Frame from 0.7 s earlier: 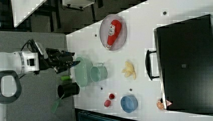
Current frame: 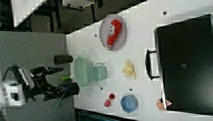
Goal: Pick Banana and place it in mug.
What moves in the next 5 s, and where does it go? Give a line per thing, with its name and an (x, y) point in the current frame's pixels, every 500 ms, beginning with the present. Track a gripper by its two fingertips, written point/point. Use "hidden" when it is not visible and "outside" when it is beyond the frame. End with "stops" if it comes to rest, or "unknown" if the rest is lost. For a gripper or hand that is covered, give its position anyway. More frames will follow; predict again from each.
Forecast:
yellow peeled plush banana: (129, 70) (129, 70) (129, 70) (129, 70) (129, 70) (125, 70) (110, 71) (94, 73) (81, 78) (72, 83) (80, 83)
black robot gripper: (64, 69)/(72, 85) (84, 68)/(93, 82) (105, 67)/(113, 79) (123, 66)/(131, 76) (126, 66)/(132, 72) (124, 66)/(129, 70) (108, 68)/(113, 71) (93, 69)/(97, 73) (79, 74)/(83, 78) (71, 79)/(75, 83) (79, 79)/(83, 84)

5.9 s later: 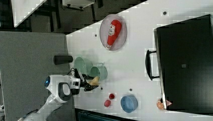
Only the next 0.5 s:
yellow peeled plush banana: (94, 82) (99, 92)
black robot gripper: (95, 78)/(99, 86) (81, 74)/(86, 84)

